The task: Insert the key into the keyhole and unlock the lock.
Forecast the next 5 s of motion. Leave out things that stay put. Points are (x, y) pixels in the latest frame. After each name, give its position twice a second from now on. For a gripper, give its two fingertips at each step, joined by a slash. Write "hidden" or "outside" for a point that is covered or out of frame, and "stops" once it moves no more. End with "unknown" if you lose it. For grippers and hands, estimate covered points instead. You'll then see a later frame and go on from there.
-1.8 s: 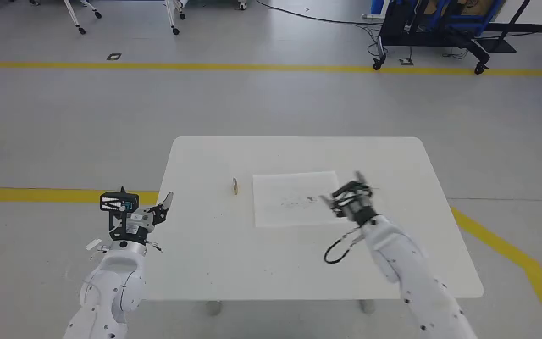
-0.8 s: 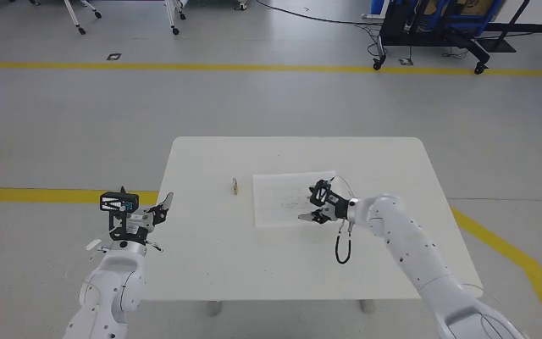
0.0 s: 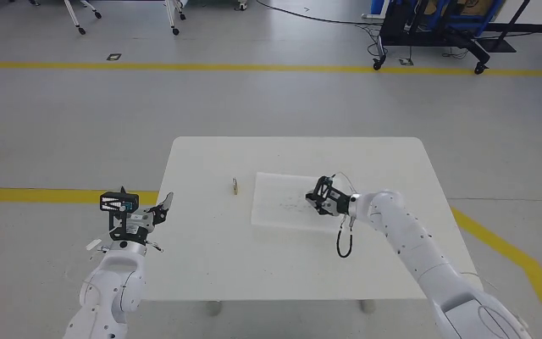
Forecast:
small metal key: (308, 197) (309, 197) (312, 186) (314, 178) (309, 178) (306, 177) (295, 180) (296, 181) (293, 183) stops
robot's left gripper: (123, 188)/(177, 194) (123, 188)/(177, 194) (123, 188)/(177, 194) (115, 183)/(170, 186) (211, 184)/(201, 170) (277, 200)/(270, 188) (291, 187)/(292, 184) (290, 187)/(292, 184) (291, 187)/(293, 186) (291, 186)/(291, 185) (286, 183)/(287, 183)
robot's right gripper: (305, 199)/(305, 199) (305, 198)/(305, 197) (309, 176)/(309, 175) (315, 172)/(315, 171) (311, 168)/(311, 168) (313, 168)/(313, 168) (297, 173)/(297, 173) (298, 173)/(298, 173) (295, 175)/(295, 175) (293, 178)/(293, 178) (298, 184)/(295, 180)

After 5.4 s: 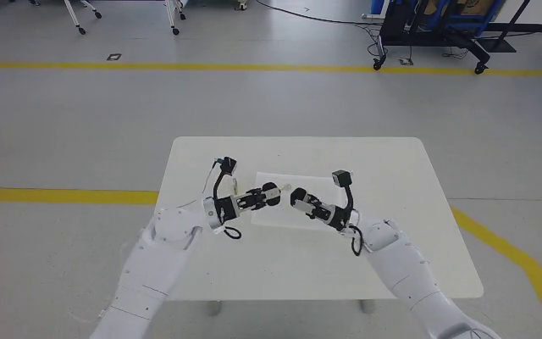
small metal key: (285, 188) (286, 206) (286, 217) (286, 217) (289, 215) (328, 174) stops
brass padlock: (235, 186) (235, 186) (235, 186) (235, 186) (235, 186) (235, 186) (235, 186) (235, 186) (236, 185) (240, 182) (255, 183)
robot's left gripper: (281, 191)/(281, 191) (285, 217)/(285, 217) (285, 219)/(286, 220) (284, 219)/(284, 219) (266, 199)/(275, 204) (203, 185)/(240, 205) (216, 183)/(244, 197) (228, 182)/(243, 190) (236, 184)/(236, 184) (232, 182)/(233, 182) (259, 186)/(260, 186)
robot's right gripper: (296, 205)/(292, 195) (297, 213)/(290, 208) (289, 217)/(286, 215) (288, 218)/(287, 218) (291, 216)/(291, 216) (329, 176)/(329, 176) stops

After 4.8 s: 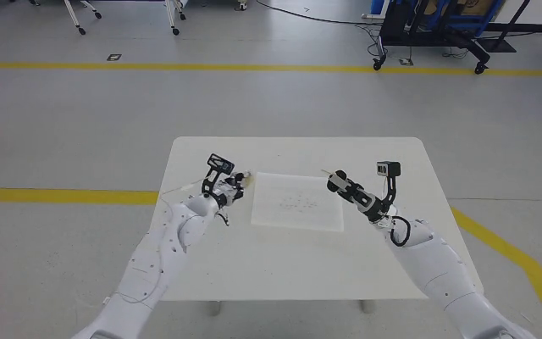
brass padlock: (246, 180) (267, 189) (246, 189) (239, 190) (238, 191) (241, 190) (240, 189) (240, 189) (240, 189) (248, 188) (258, 184)
robot's left gripper: (247, 178)/(247, 179) (261, 186)/(261, 186) (243, 187)/(244, 188) (238, 190)/(239, 190) (237, 192)/(237, 193) (238, 190)/(239, 190) (238, 190)/(238, 190) (230, 184)/(245, 194) (242, 187)/(243, 187) (248, 184)/(249, 184) (254, 183)/(255, 183)

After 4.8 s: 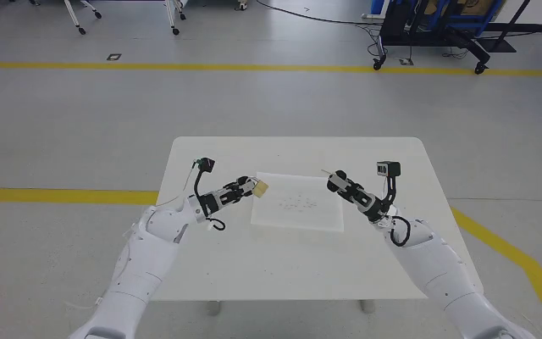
small metal key: (328, 173) (323, 166) (302, 158) (302, 158) (302, 161) (302, 177) (297, 193) (296, 212) (304, 202) (305, 189) (299, 189)
brass padlock: (258, 187) (257, 180) (267, 181) (271, 185) (275, 189) (274, 193) (274, 196) (278, 200) (281, 206) (281, 210) (281, 212)
robot's left gripper: (255, 182)/(255, 183) (253, 176)/(253, 175) (263, 178)/(263, 177) (264, 179)/(264, 178) (275, 189)/(274, 188) (274, 193)/(274, 192) (275, 195)/(275, 195) (281, 198)/(281, 197) (281, 204)/(281, 204) (283, 210)/(283, 210) (284, 214)/(284, 213)
robot's right gripper: (330, 176)/(330, 176) (323, 168)/(323, 168) (304, 160)/(303, 160) (304, 160)/(303, 160) (303, 160)/(303, 160) (306, 181)/(306, 181) (304, 189)/(304, 189) (299, 215)/(299, 215) (301, 209)/(301, 209) (299, 188)/(299, 188) (287, 195)/(287, 195)

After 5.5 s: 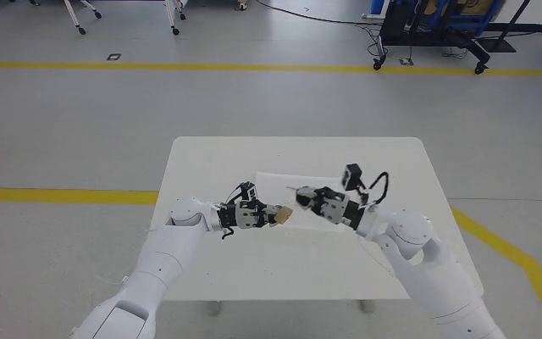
small metal key: (294, 189) (290, 195) (291, 210) (291, 212) (296, 217) (298, 216) (298, 214) (299, 212) (302, 205) (309, 199) (307, 200)
brass padlock: (281, 214) (276, 210) (277, 205) (280, 206) (283, 207) (285, 206) (286, 203) (288, 201) (289, 201) (292, 208) (288, 207)
robot's left gripper: (284, 211)/(284, 211) (284, 209)/(284, 209) (284, 196)/(283, 196) (287, 200)/(287, 199) (290, 203)/(290, 202) (291, 204)/(291, 204) (291, 205)/(291, 204) (287, 198)/(287, 198) (289, 199)/(289, 198) (294, 204)/(294, 204) (293, 203)/(293, 203)
robot's right gripper: (296, 190)/(296, 190) (283, 202)/(283, 202) (296, 212)/(296, 212) (292, 214)/(293, 214) (298, 218)/(298, 218) (296, 217)/(296, 218) (294, 218)/(294, 218) (300, 212)/(300, 212) (297, 209)/(297, 209) (316, 197)/(316, 198) (306, 199)/(306, 199)

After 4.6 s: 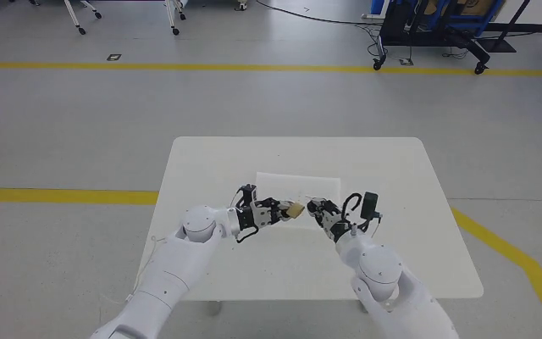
small metal key: (311, 198) (306, 200) (302, 207) (296, 211) (295, 206) (296, 203) (297, 207) (295, 209) (294, 211) stops
robot's right gripper: (312, 197)/(312, 198) (309, 200)/(309, 200) (298, 212)/(298, 212) (301, 210)/(301, 211) (293, 208)/(293, 209) (299, 200)/(299, 200) (299, 204)/(299, 204) (296, 207)/(296, 207) (302, 202)/(303, 202) (297, 208)/(298, 208) (291, 218)/(291, 218)

